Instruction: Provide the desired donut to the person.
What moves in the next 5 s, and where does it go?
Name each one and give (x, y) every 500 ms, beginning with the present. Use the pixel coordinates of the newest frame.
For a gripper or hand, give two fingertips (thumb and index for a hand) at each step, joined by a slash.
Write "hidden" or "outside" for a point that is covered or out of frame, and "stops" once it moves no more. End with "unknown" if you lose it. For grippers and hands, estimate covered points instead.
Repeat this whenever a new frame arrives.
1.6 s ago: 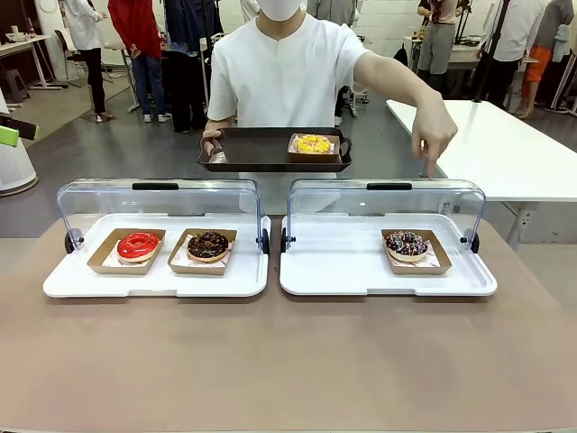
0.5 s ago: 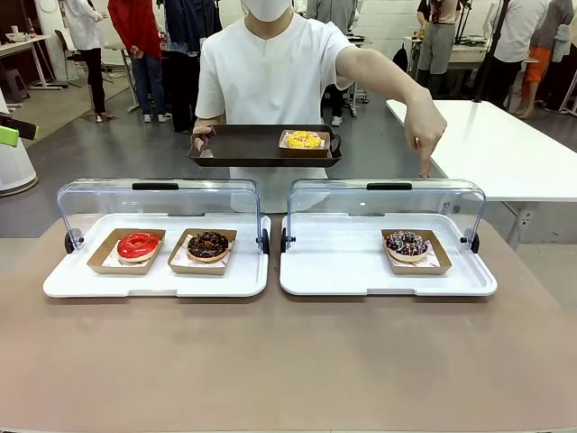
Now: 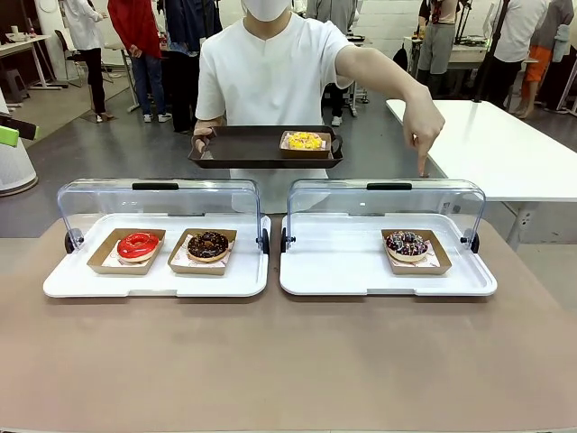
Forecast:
black serving tray: (266, 147) (271, 149) (276, 150) stops
yellow donut in a paper box: (305, 144) (311, 147) (316, 149) stops
hand on the left: (211, 131)/(201, 151) (217, 132)/(207, 152) (222, 132)/(212, 152) stops
robot's right gripper: outside outside outside (534, 155)/(553, 178) (479, 195)/(497, 221) (466, 221)/(483, 248) (466, 217)/(483, 245) (463, 215)/(479, 244) (450, 240)/(462, 271) (439, 248)/(447, 276) (435, 248)/(442, 276)

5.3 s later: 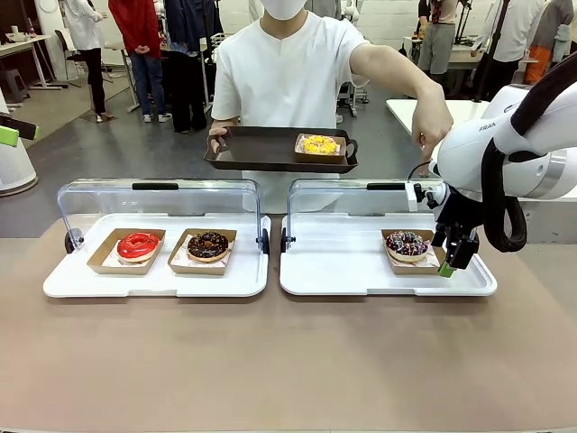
chocolate donut with pastel sprinkles in a paper box: (415, 251) (415, 251) (415, 251) (415, 251) (415, 251) (417, 250) (419, 253) (426, 255) (446, 240) (449, 201) (448, 197)
hand on the right: (418, 146)/(423, 175) (418, 147)/(423, 175) (418, 147)/(422, 175) (417, 147)/(421, 175) (413, 144)/(418, 164) (405, 128)/(408, 134) (375, 130)/(378, 142) (347, 136)/(351, 157) (348, 131)/(355, 151) (350, 130)/(358, 150) (353, 133)/(361, 155)
robot's right gripper: (435, 248)/(443, 275) (437, 250)/(443, 278) (435, 253)/(440, 281) (433, 269)/(435, 282) (432, 273)/(433, 278) (433, 275)/(433, 275) (433, 272)/(433, 273) (450, 276)/(450, 277) (487, 265)/(487, 265) (493, 215)/(494, 216) (491, 213)/(491, 213)

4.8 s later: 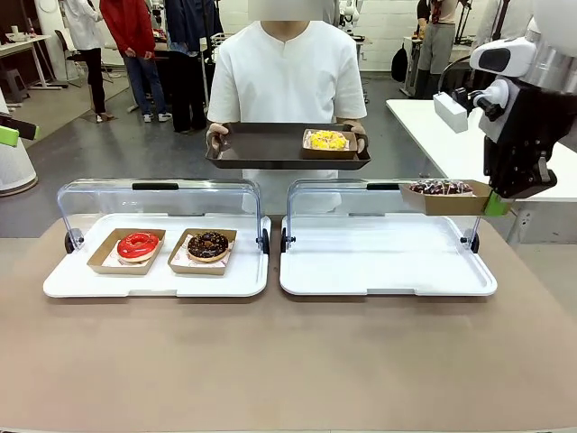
chocolate donut with pastel sprinkles in a paper box: (448, 197) (448, 197) (448, 197) (448, 197) (448, 197) (448, 197) (448, 197) (385, 163) (321, 130) (269, 104) (263, 112)
black serving tray: (288, 146) (284, 156) (280, 167) (280, 169) (279, 169) (282, 168) stops
yellow donut in a paper box: (329, 143) (329, 154) (329, 166) (330, 168) (330, 168) (333, 166) stops
hand on the left: (227, 131)/(216, 147) (217, 139)/(207, 157) (207, 148)/(198, 168) (203, 150)/(197, 171) (201, 150)/(196, 170) (204, 148)/(197, 169) stops
hand on the right: (352, 130)/(360, 151) (354, 138)/(363, 161) (357, 146)/(365, 171) (358, 147)/(368, 173) (358, 146)/(368, 173) (359, 142)/(371, 170) stops
robot's right gripper: (491, 212)/(492, 213) (491, 213)/(492, 213) (491, 213)/(492, 213) (490, 213)/(491, 213) (490, 213)/(491, 213) (490, 213)/(491, 213) (490, 213)/(491, 213) (448, 100)/(448, 100) (323, 86)/(323, 87) (281, 125)/(281, 125) (275, 131)/(275, 131)

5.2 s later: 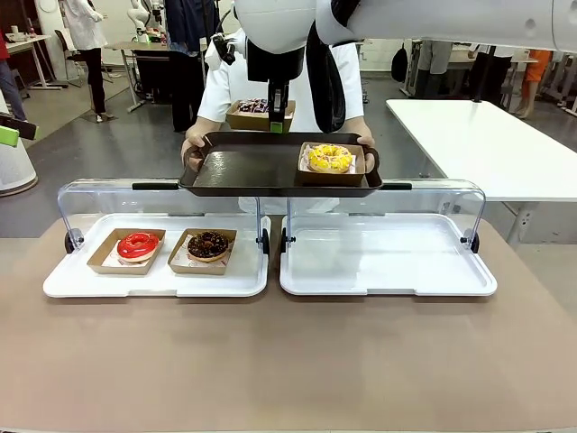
chocolate donut with pastel sprinkles in a paper box: (261, 115) (259, 112) (256, 129) (249, 149) (246, 154) (244, 156) (243, 158) (246, 151) (249, 143) (274, 136) (333, 128)
black serving tray: (280, 164) (280, 164) (280, 161) (280, 160) (278, 160) (277, 161) (275, 161) (277, 155) (279, 148) (299, 139) (346, 129)
yellow donut in a paper box: (331, 163) (331, 163) (331, 161) (330, 159) (329, 160) (327, 161) (325, 161) (326, 154) (327, 146) (342, 136) (380, 122)
hand on the left: (204, 144)/(196, 166) (204, 144)/(196, 165) (205, 142)/(197, 163) (204, 139)/(196, 162) (202, 140)/(194, 162) (201, 141)/(193, 163) (199, 142)/(191, 163) (202, 135)/(195, 156) (205, 129)/(198, 149) (232, 125)/(228, 144) (295, 124)/(298, 139)
hand on the right: (358, 141)/(369, 168) (358, 140)/(369, 167) (358, 138)/(369, 165) (356, 137)/(366, 164) (355, 137)/(365, 164) (354, 137)/(364, 164) (352, 138)/(362, 165) (352, 134)/(362, 159) (351, 130)/(361, 153) (354, 124)/(364, 143) (362, 116)/(371, 127)
robot's right gripper: (276, 131)/(276, 131) (274, 128)/(274, 129) (269, 144)/(269, 145) (261, 166)/(261, 167) (262, 151)/(259, 179) (260, 151)/(258, 173) (260, 145)/(258, 173) (276, 131)/(277, 159) (379, 134)/(388, 164) (453, 159)/(461, 190) (453, 160)/(461, 191)

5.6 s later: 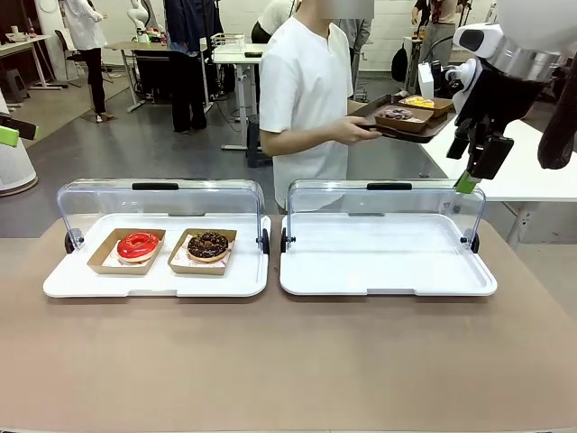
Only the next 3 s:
chocolate donut with pastel sprinkles in a paper box: (404, 118) (432, 122) (459, 128) (481, 138) (498, 147) (501, 155) (501, 157)
black serving tray: (403, 117) (426, 120) (451, 124) (474, 134) (489, 144) (492, 152) (492, 153)
yellow donut in a paper box: (425, 106) (432, 107) (444, 113) (465, 122) (479, 131) (483, 139) (483, 141)
hand on the left: (370, 123)/(381, 134) (414, 132)/(422, 140) (452, 141)/(459, 146) (476, 150)/(485, 154) (499, 160)/(509, 168) (505, 167)/(517, 176) (505, 169)/(515, 179)
hand on the right: (371, 106)/(380, 108) (392, 102)/(393, 109) (412, 102)/(407, 112) (435, 112)/(427, 120) (451, 122)/(443, 129) (456, 129)/(449, 134) (457, 130)/(450, 135)
robot's right gripper: (453, 159)/(461, 191) (453, 159)/(461, 191) (522, 149)/(535, 177) outside outside outside outside

